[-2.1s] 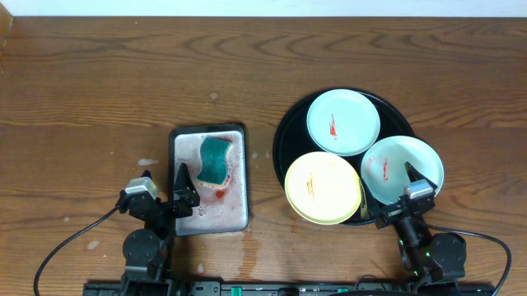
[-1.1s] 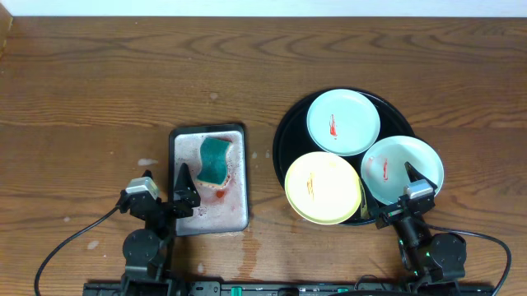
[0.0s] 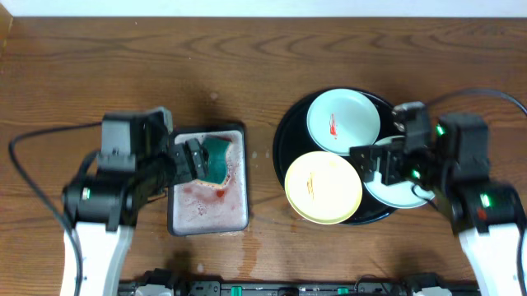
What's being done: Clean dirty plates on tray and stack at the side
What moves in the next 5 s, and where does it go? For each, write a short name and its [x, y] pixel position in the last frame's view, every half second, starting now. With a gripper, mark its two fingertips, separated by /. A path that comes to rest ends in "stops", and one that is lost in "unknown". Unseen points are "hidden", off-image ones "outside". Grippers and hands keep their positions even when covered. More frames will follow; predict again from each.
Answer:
green and yellow sponge: [214, 162] [214, 162] [214, 162] [214, 162] [214, 162] [213, 163] [213, 165] [220, 162] [258, 154] [315, 169] [311, 169]
yellow plate: [323, 187] [323, 187] [320, 186] [324, 170] [324, 173] [323, 177] [324, 178] [324, 178] [323, 177] [322, 176] [319, 173]
mint green plate: [343, 122] [343, 122] [343, 122] [351, 121] stops
robot's left gripper: [170, 162]/[206, 153] [182, 176]/[215, 168] [186, 171]/[220, 165] [189, 170]/[220, 165] [199, 169]/[224, 165] [213, 161]/[215, 161] [201, 164]/[219, 162] [210, 171]/[212, 171] [261, 150]/[263, 150] [320, 173]/[322, 173] [287, 169]/[289, 169]
robot's right gripper: [351, 150]/[389, 143] [349, 183]/[369, 187] [352, 195]/[353, 196] [364, 165]/[364, 165] [357, 183]/[357, 183] [358, 179]/[359, 178] [357, 179]/[359, 178] [357, 179]/[359, 179] [358, 178]/[358, 178] [356, 177]/[356, 177] [353, 178]/[353, 178]

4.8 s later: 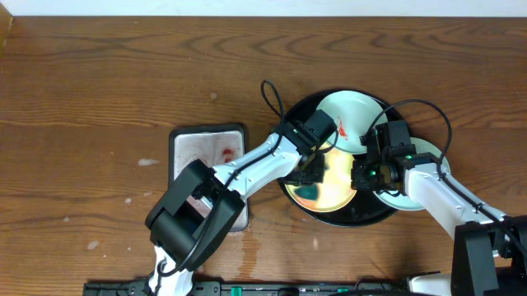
green and yellow sponge: [312, 176] [309, 161] [305, 158] [301, 155] [296, 151] [247, 142] [205, 158] [214, 188] stops
yellow plate: [321, 175] [317, 171] [317, 173] [316, 175] [316, 177] [322, 180] [339, 153] [329, 154] [330, 144] [331, 139] [331, 139]
mint green plate: [407, 173] [403, 183] stops
mint green plate: [352, 122] [357, 125] [359, 127] [361, 129] stops
robot's left gripper: [306, 180]/[308, 180] [306, 159]/[308, 159] [336, 184]/[338, 184] [295, 177]/[297, 177] [283, 148]/[285, 148] [227, 136]/[230, 136] [198, 157]/[204, 156] [189, 161]/[209, 157] [177, 159]/[212, 152] stops
robot's right gripper: [355, 178]/[355, 178] [353, 178]/[353, 178] [355, 178]/[355, 178] [352, 180]/[352, 180] [351, 182]/[351, 182] [355, 173]/[355, 173] [380, 145]/[380, 145] [360, 143]/[360, 143] [352, 130]/[352, 130] stops

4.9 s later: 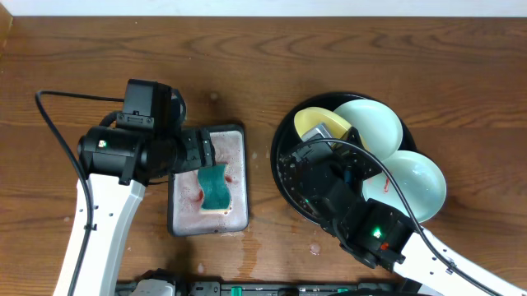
yellow plate: [331, 139] [329, 138] [343, 143] [463, 133] [477, 148] [475, 152] stops
mint green plate: [403, 187] [403, 187] [403, 187] [403, 187] [403, 187] [403, 187] [401, 190] [399, 192] [399, 192] [399, 192] [387, 189]
mint green plate: [364, 132] [364, 132] [364, 132] [364, 132] [364, 132] [364, 132] [359, 130] [357, 130] stops
robot's right gripper: [353, 130]/[353, 130] [353, 130]/[353, 130] [382, 136]/[382, 136] [513, 153]/[513, 153] [508, 161]/[516, 176] [414, 138]/[428, 144] [377, 148]/[389, 154] [374, 140]/[382, 143] [406, 145]/[425, 149] [426, 194]/[443, 202] [432, 214]/[432, 214]

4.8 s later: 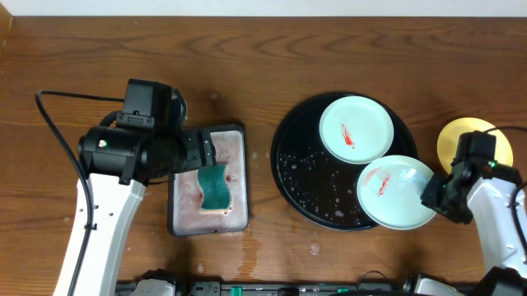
green and yellow sponge: [214, 188] [214, 188] [214, 188] [214, 188] [214, 188] [214, 188] [214, 188] [214, 186] [216, 175] [236, 164] [313, 156]
mint green plate: [399, 192] [370, 185] [343, 180] [324, 182] [323, 187] [330, 189] [330, 174] stops
mint green plate: [357, 130] [349, 127] [345, 126] [345, 127] [346, 127] [348, 123] [357, 109] stops
robot's left gripper: [177, 158]/[213, 151] [177, 158]/[213, 151] [177, 158]/[213, 151] [177, 157]/[213, 149] [177, 156]/[213, 149] [177, 156]/[213, 149] [178, 160]/[214, 153] [202, 187]/[222, 182] [215, 192]/[217, 191] [225, 160]/[227, 160] [325, 159]/[327, 160]
robot's right gripper: [431, 203]/[445, 211] [419, 205]/[419, 205] [373, 180]/[373, 180] [361, 187]/[361, 187] [355, 195]/[355, 195] [366, 185]/[366, 185] [366, 175]/[366, 175] stops

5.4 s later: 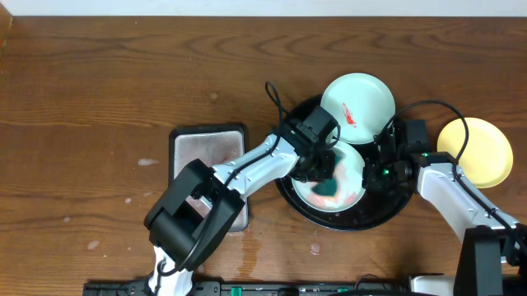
green and yellow sponge: [328, 174] [309, 166] [337, 181] [333, 185] [280, 167] [226, 148] [216, 177] stops
mint green plate: [329, 175] [325, 173] [330, 173] [328, 175] [327, 174] [327, 174] [327, 174] [329, 174] [351, 155] [353, 141] [353, 137]
robot's left gripper: [321, 176]/[323, 176] [294, 166]/[296, 166] [336, 175]/[338, 175] [329, 186]/[331, 186] [292, 163]/[294, 163] [220, 147]/[222, 147] [205, 168]/[217, 166] [186, 161]/[222, 154] stops
robot's right gripper: [366, 178]/[366, 178] [363, 179]/[363, 179] [368, 178]/[368, 178] [366, 179]/[366, 179] [365, 178]/[365, 178] [370, 168]/[370, 168] [357, 173]/[369, 173] [367, 169]/[367, 169] [390, 146]/[390, 146] [380, 139]/[380, 139] [382, 136]/[382, 136]

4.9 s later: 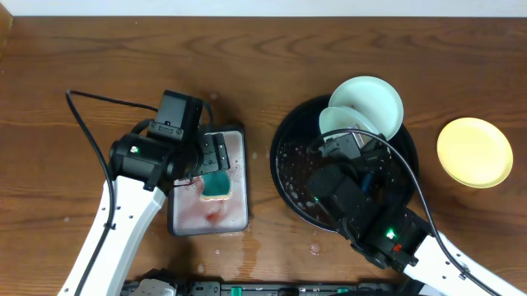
mint green plate: [353, 137] [354, 136] [373, 136] [447, 139] [486, 144] [477, 148] stops
mint green plate: [366, 112] [366, 112] [366, 112] [366, 112] [366, 112] [366, 112] [364, 114] [357, 124] [352, 131] [346, 139] [344, 150]
robot's right gripper: [381, 137]/[381, 137] [382, 135]/[382, 135] [396, 133]/[396, 133] [496, 157]/[496, 157] [513, 181]/[515, 184] [415, 115]/[434, 123] [398, 118]/[418, 118] [401, 122]/[401, 122] [385, 125]/[397, 126] [380, 135]/[380, 135] [371, 167]/[378, 172]

